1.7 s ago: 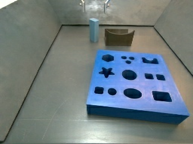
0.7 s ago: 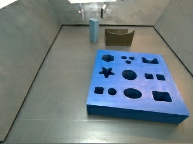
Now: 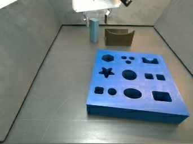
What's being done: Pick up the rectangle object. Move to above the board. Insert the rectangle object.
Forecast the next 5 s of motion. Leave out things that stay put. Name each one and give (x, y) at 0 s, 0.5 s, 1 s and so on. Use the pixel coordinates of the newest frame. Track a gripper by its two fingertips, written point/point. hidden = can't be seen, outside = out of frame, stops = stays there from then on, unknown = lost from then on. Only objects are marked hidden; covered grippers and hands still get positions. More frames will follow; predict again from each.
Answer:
light blue rectangular block: (94, 30) (94, 30) (94, 30) (94, 30) (93, 31) (93, 31) (94, 30) (100, 17) (105, 4) (106, 1) (104, 2)
gripper: (106, 24)/(90, 27) (104, 27)/(89, 30) (102, 28)/(88, 32) (100, 32)/(87, 36) (97, 31)/(91, 33) (96, 31)/(89, 33) (96, 31)/(90, 33) (104, 16)/(98, 18) (109, 2)/(103, 4) outside outside

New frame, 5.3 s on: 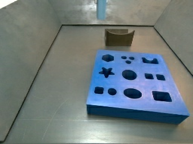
light blue rectangular block: (102, 6) (93, 15) (90, 18) (95, 20) (109, 20) (124, 11) (130, 3) (129, 1) (126, 11) (123, 24) (120, 39)
gripper: (107, 4)/(96, 4) (102, 14)/(88, 13) (99, 19)/(84, 18) (104, 22)/(89, 21) (117, 24)/(102, 24) (131, 16)/(116, 15) outside outside (137, 7)/(122, 4) (131, 27)/(120, 23) (125, 45)/(119, 39)

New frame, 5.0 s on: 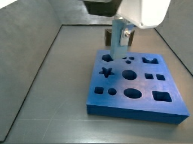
light blue rectangular block: (120, 39) (130, 46) (137, 56) (137, 60) (146, 64) (157, 68) (166, 72) (174, 73) (172, 76) stops
gripper: (125, 45)/(119, 39) (135, 52)/(128, 45) (144, 65)/(136, 56) (142, 70)/(137, 60) (151, 73)/(145, 63) (165, 75)/(159, 63) (171, 84)/(165, 72) (182, 82)/(174, 70) (180, 84)/(171, 73) (177, 85)/(169, 74) (178, 87)/(170, 75)

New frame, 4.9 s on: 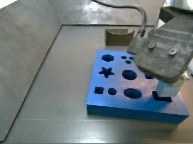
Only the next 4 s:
light blue rectangular block: (173, 75) (174, 79) (172, 79) (165, 80) (164, 87) (163, 92) (161, 93) (163, 94) (164, 94)
gripper: (178, 86)/(170, 75) (178, 91)/(170, 79) (176, 89)/(169, 78) (169, 91)/(163, 80) (169, 101)/(164, 89) (165, 100)/(161, 87) (164, 103)/(160, 91) (166, 104)/(162, 91) (167, 103)/(162, 91)

